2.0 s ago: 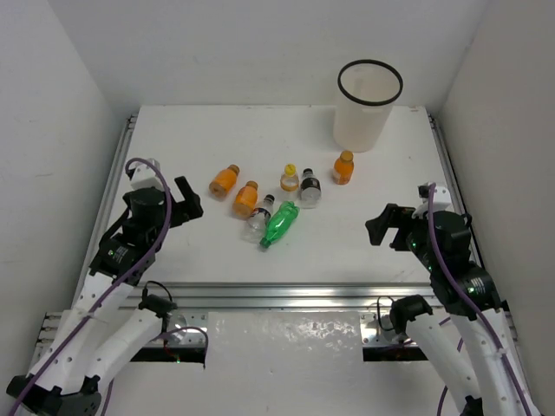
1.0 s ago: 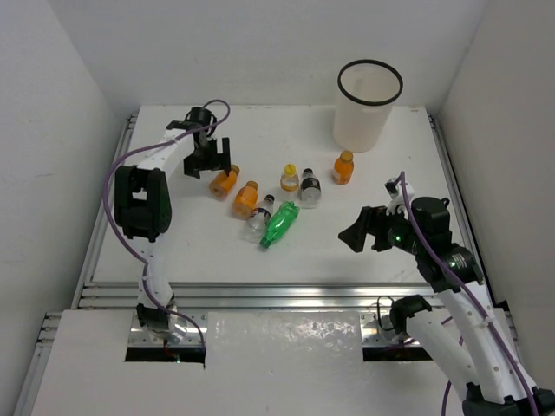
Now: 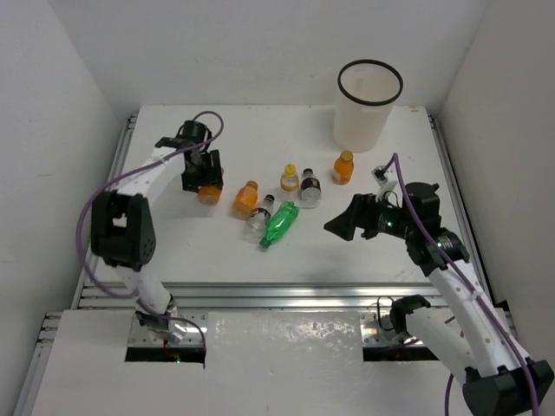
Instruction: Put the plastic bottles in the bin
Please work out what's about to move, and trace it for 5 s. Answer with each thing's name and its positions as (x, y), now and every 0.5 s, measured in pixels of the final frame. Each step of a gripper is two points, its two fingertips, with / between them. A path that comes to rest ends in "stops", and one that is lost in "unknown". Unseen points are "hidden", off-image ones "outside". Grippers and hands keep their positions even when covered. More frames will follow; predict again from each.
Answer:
orange juice bottle: (211, 185) (257, 183) (288, 188) (337, 102) (356, 73) hidden hidden hidden hidden hidden hidden
orange juice bottle: (245, 199) (245, 199) (245, 199) (245, 199) (245, 199) (245, 199) (242, 194) (262, 161) (274, 152) (359, 68) (366, 96)
robot's left gripper: (205, 191)/(222, 188) (252, 188)/(262, 192) (275, 190)/(283, 195) (228, 175)/(257, 173) (226, 183)/(256, 180) (230, 199)/(257, 199) (235, 208)/(250, 208) (262, 173)/(273, 178) (267, 175)/(283, 185) (230, 186)/(258, 186) (247, 191)/(275, 196)
robot's right gripper: (326, 225)/(344, 221) (293, 178)/(302, 173) (277, 172)/(283, 171) (334, 82)/(345, 84) (351, 56)/(380, 59) (359, 73)/(391, 78) (315, 133)/(341, 131) (276, 154)/(286, 149) (266, 160)/(270, 157) (364, 59)/(379, 62) (358, 78)/(386, 84)

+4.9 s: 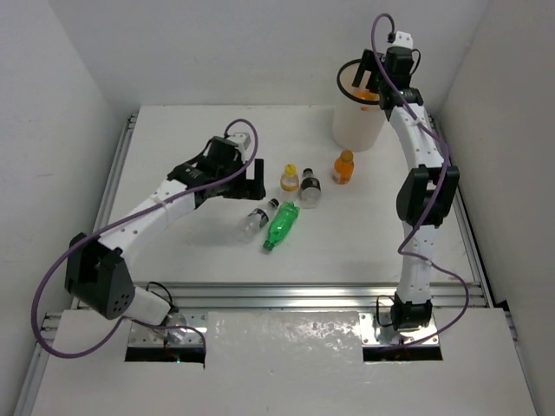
clear bottle with black label: (258, 219) (258, 219) (248, 220) (263, 183) (275, 169) (356, 67) (363, 89) hidden hidden hidden hidden
green bottle: (282, 225) (282, 225) (282, 225) (282, 225) (282, 225) (282, 225) (282, 225) (282, 226) (296, 235) (310, 221) (329, 174)
robot's left gripper: (238, 192)/(266, 195) (245, 223)/(269, 232) (241, 230)/(257, 234) (261, 195)/(274, 201) (272, 190)/(289, 203) (239, 194)/(268, 194) (259, 207)/(289, 211) (269, 220)/(289, 226) (285, 241)/(299, 248) (303, 206)/(317, 214) (305, 199)/(329, 214)
robot's right gripper: (359, 74)/(386, 80) (359, 100)/(389, 103) (322, 142)/(348, 139) (280, 172)/(288, 165) (264, 176)/(265, 172) (356, 39)/(370, 41) (357, 65)/(387, 68) (356, 109)/(387, 110) (347, 159)/(374, 157) (322, 198)/(332, 194) (316, 187)/(320, 185)

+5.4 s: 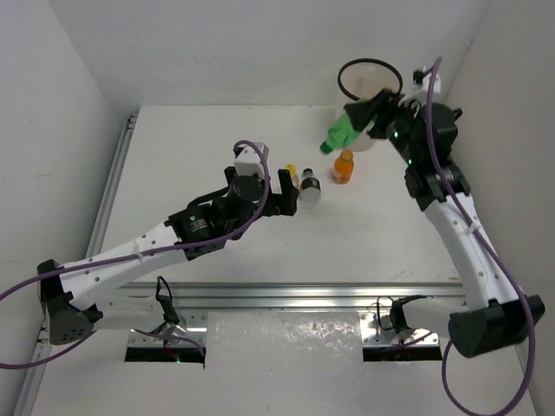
green bottle: (346, 129) (364, 90) (358, 92) stops
clear bottle with yellow cap: (290, 182) (290, 182) (290, 182) (285, 184) (286, 192) (305, 179) (334, 135) (376, 50) hidden (373, 85) (373, 85)
robot's left gripper: (264, 188)/(298, 191) (258, 190)/(291, 192) (268, 169)/(299, 170) (288, 172)/(298, 172) (275, 187)/(285, 187) (294, 188)/(302, 189) (206, 169)/(236, 158) (188, 204)/(220, 199) (187, 207)/(219, 203) stops
robot's right gripper: (350, 106)/(367, 109) (376, 40)/(398, 44) (361, 76)/(395, 80) (341, 174)/(368, 175) (309, 199)/(324, 187) (287, 205)/(288, 201) (328, 133)/(342, 131) (359, 51)/(388, 56) (326, 80)/(360, 78) (301, 175)/(329, 170) (301, 194)/(324, 190)

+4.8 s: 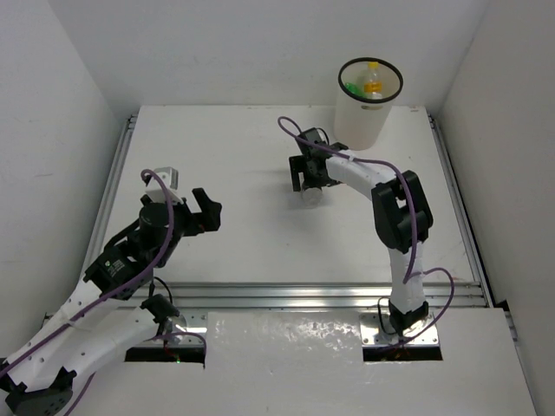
clear bottle with black label: (311, 188) (315, 165) (351, 71) (362, 90) hidden (361, 94) stops
orange juice bottle: hidden (343, 167) (343, 167) (343, 167) (343, 167) (343, 167) (344, 165) (362, 75) (365, 83) (381, 87) (383, 87)
robot's left gripper: (190, 208)/(222, 205) (191, 207)/(224, 205) (195, 207)/(227, 206) (202, 208)/(233, 209) (202, 208)/(233, 209) (202, 208)/(233, 210) (204, 209)/(235, 211) (204, 209)/(235, 211) (205, 209)/(235, 211) (205, 208)/(236, 210) (156, 207)/(189, 194)
robot's right gripper: (301, 189)/(327, 185) (303, 192)/(313, 190) (346, 68)/(360, 67) (352, 78)/(378, 78) (338, 113)/(369, 110) (328, 169)/(355, 166) (336, 168)/(352, 166) (353, 78)/(372, 77) (351, 81)/(380, 80) (380, 51)/(414, 54) (354, 185)/(386, 182)

